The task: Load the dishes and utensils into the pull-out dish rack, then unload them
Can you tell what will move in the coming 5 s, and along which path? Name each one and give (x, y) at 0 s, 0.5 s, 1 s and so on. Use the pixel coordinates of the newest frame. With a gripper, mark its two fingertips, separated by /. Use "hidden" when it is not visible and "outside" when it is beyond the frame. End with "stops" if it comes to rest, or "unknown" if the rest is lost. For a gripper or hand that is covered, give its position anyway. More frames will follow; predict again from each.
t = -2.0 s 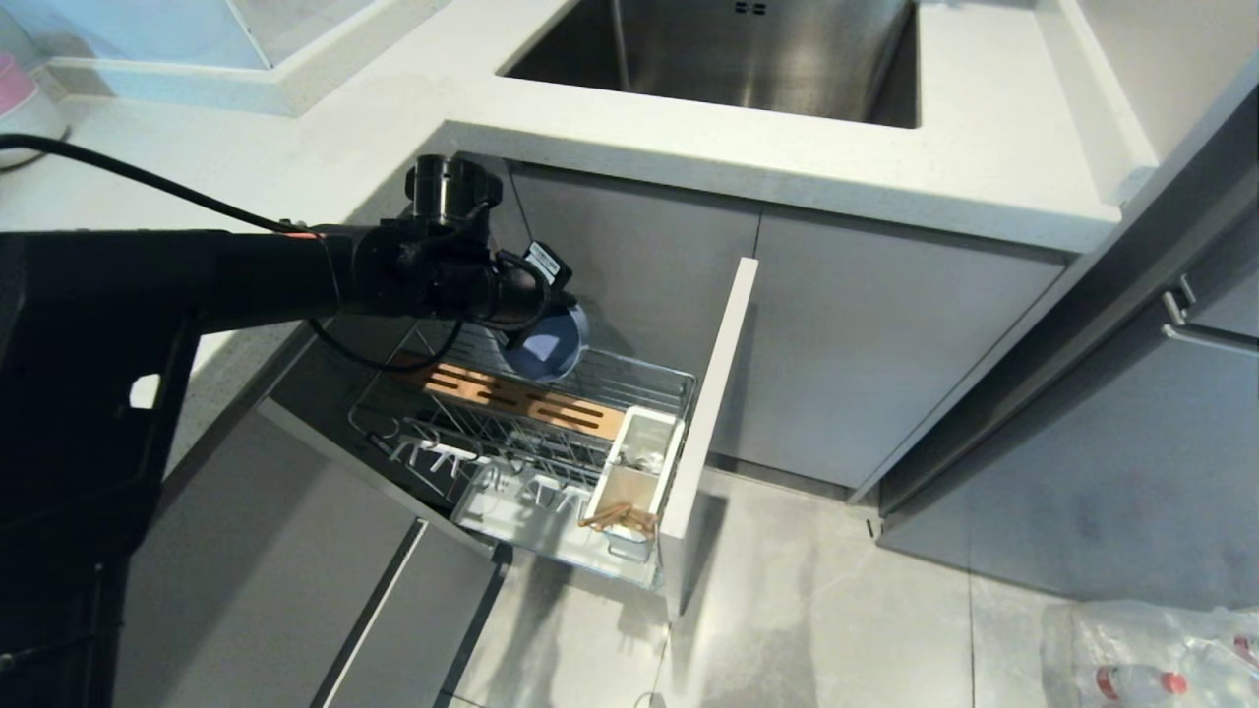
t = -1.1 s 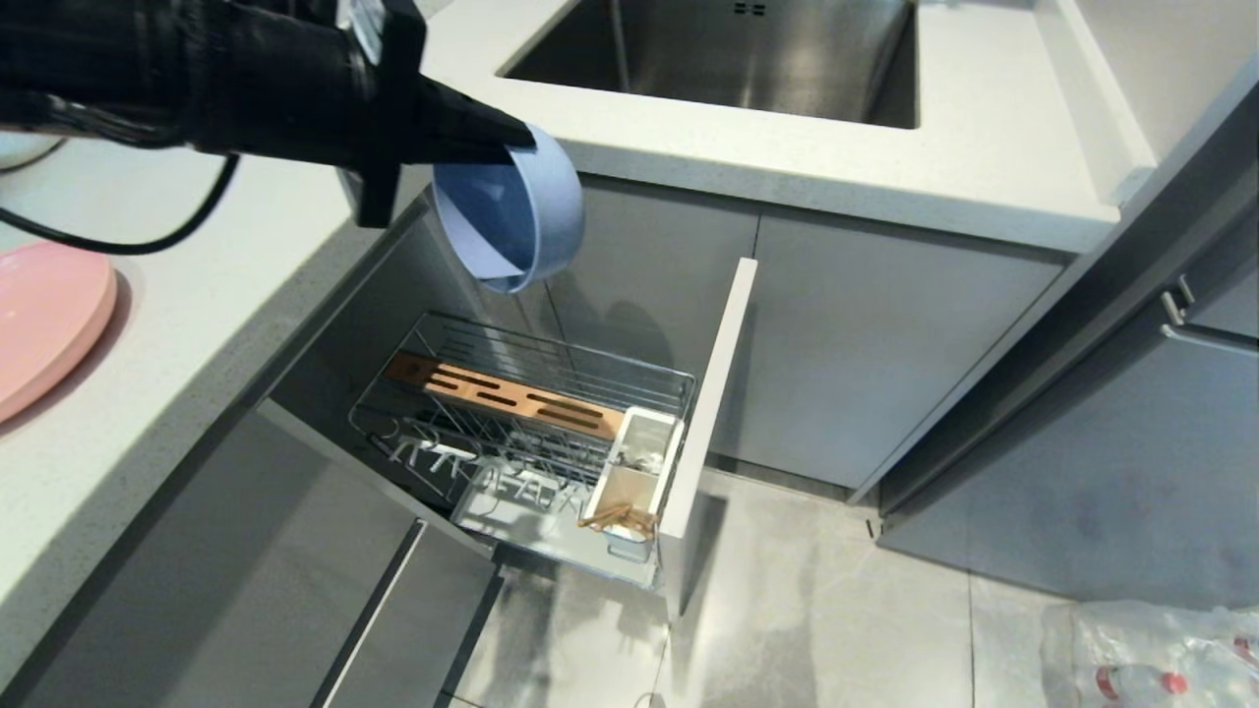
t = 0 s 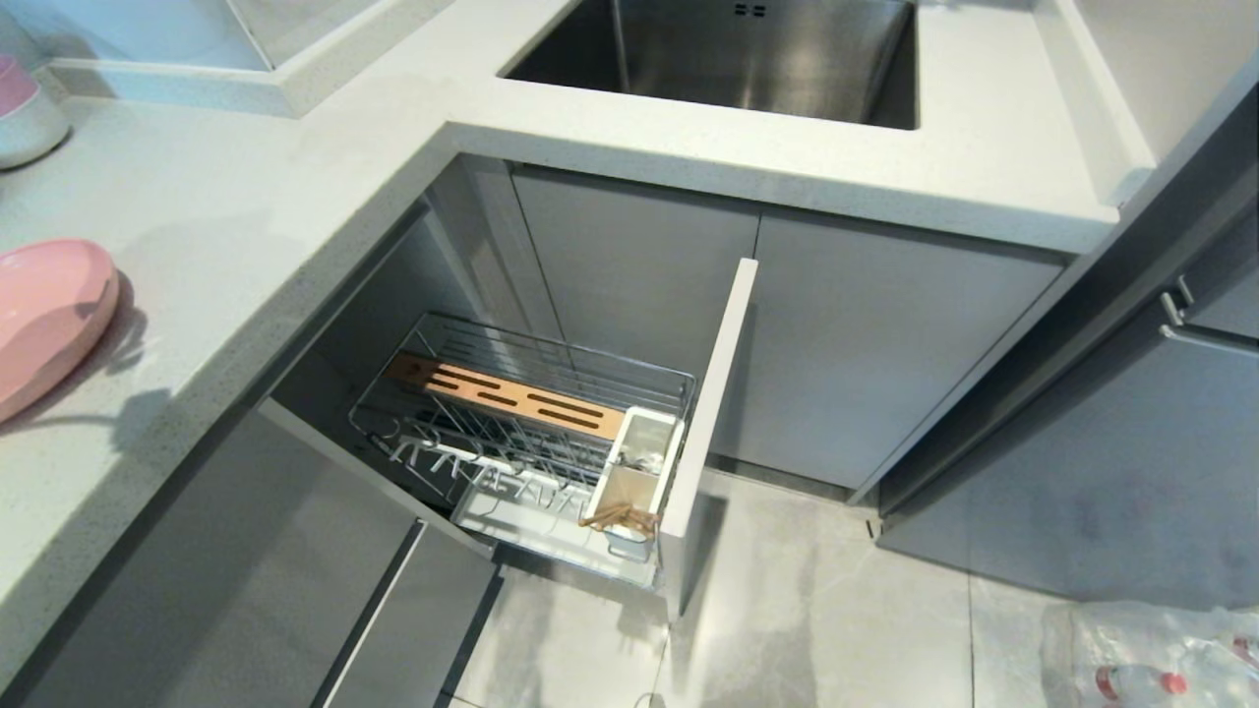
robot's left gripper: outside outside outside outside outside outside/(12, 329) outside outside outside (186, 75)/(188, 73) (457, 280)/(459, 279)

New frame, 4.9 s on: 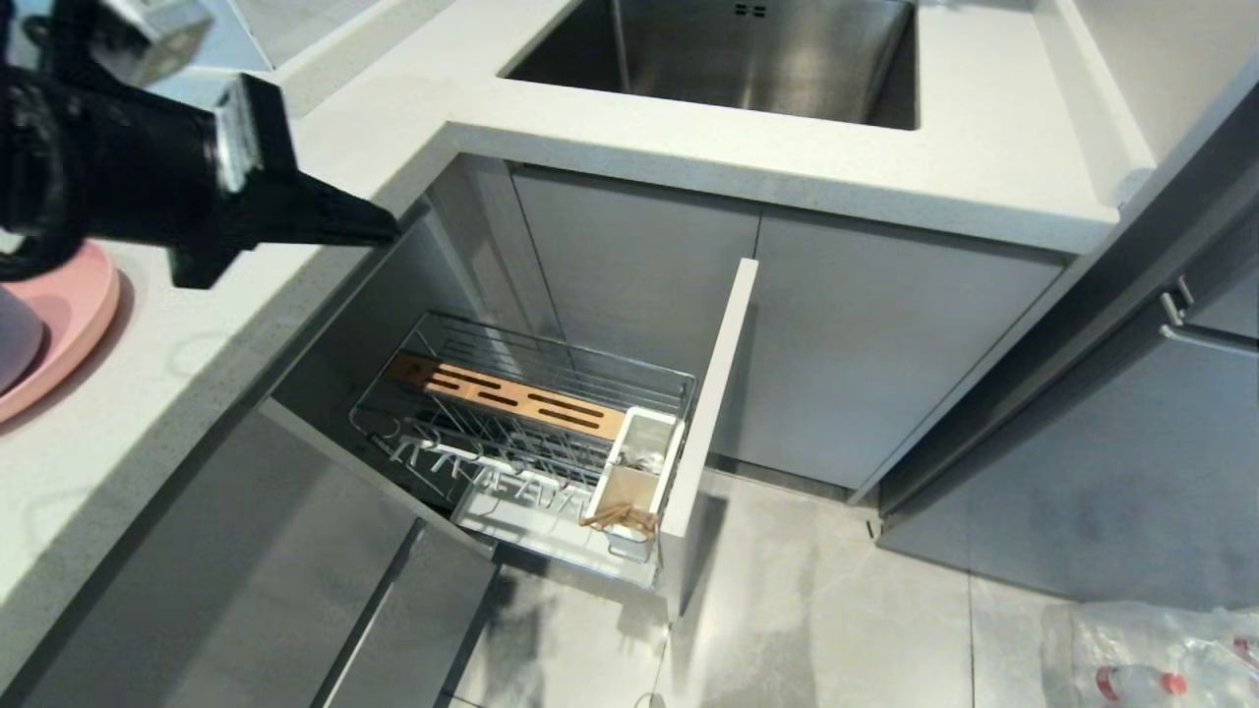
robot's left gripper: (390, 228)/(392, 226) (543, 367)/(545, 366) (572, 423)/(573, 422) (583, 428)/(585, 427) (574, 424)/(576, 423) (588, 438)/(598, 430) (578, 464)/(629, 424) (581, 484)/(644, 436) (584, 486)/(650, 435) (592, 481)/(639, 445) (616, 464)/(617, 463)

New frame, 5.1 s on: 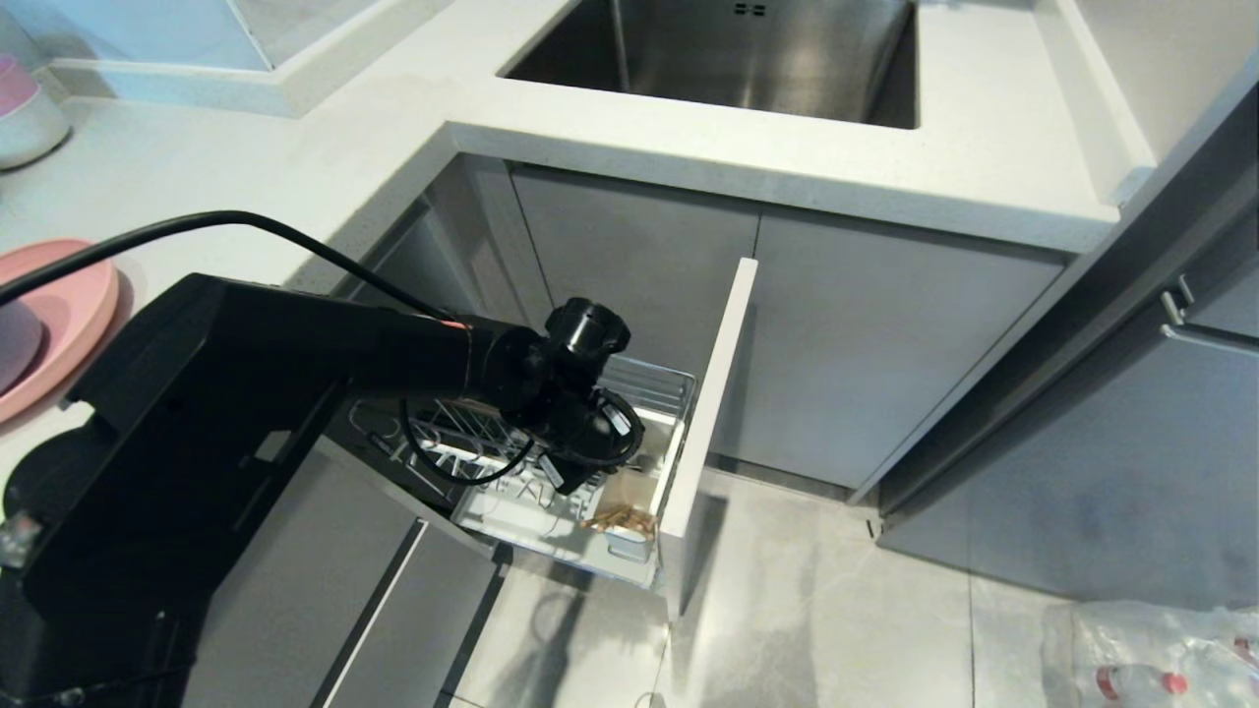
metal spoon: (629, 460) (626, 453) (620, 434) (603, 400) (570, 345) (537, 289) (329, 183) (107, 73) hidden hidden hidden
robot's left gripper: (616, 464)/(617, 463) (612, 447)/(614, 446) (601, 416)/(603, 414) (583, 384)/(585, 383) (563, 359)/(565, 358) (488, 271)/(490, 269) (288, 122)/(290, 119) outside outside stops

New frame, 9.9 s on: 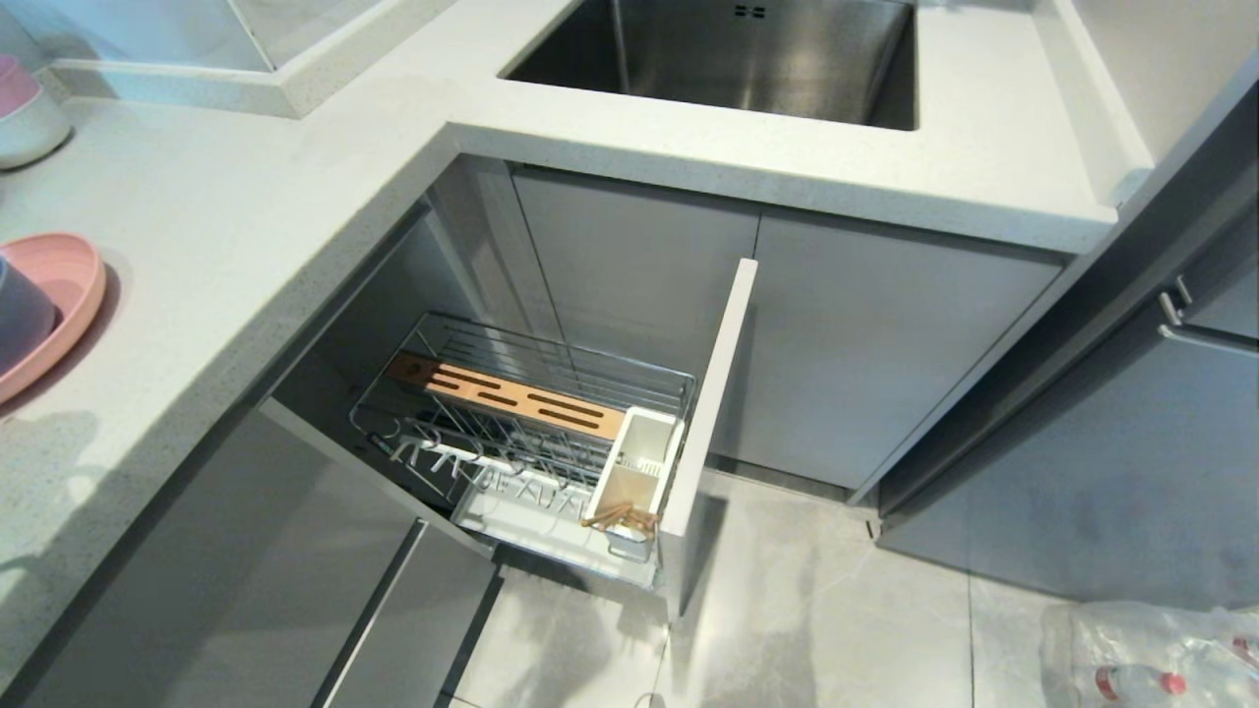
robot's left gripper: outside outside outside outside outside outside (155, 152)/(157, 151) (354, 350)/(357, 349) (453, 462)/(456, 462) (504, 520)/(506, 520) (526, 540)/(568, 535)

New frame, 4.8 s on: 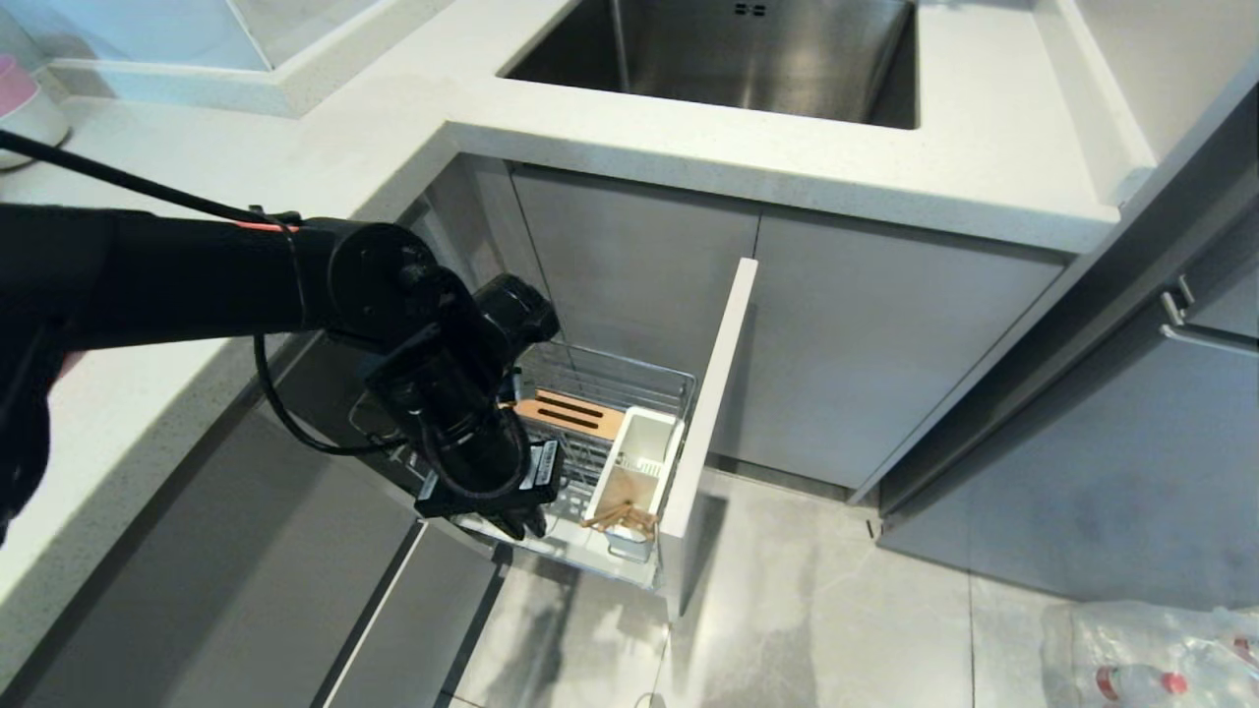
robot's left gripper: (522, 532)/(535, 531) (533, 537)/(599, 531) (540, 538)/(621, 531) (533, 549)/(619, 545) (538, 565)/(625, 560) (544, 559)/(629, 552) (540, 557)/(625, 549) (560, 555)/(604, 551) (574, 553)/(590, 551) (571, 541)/(588, 539) (567, 524)/(586, 522)

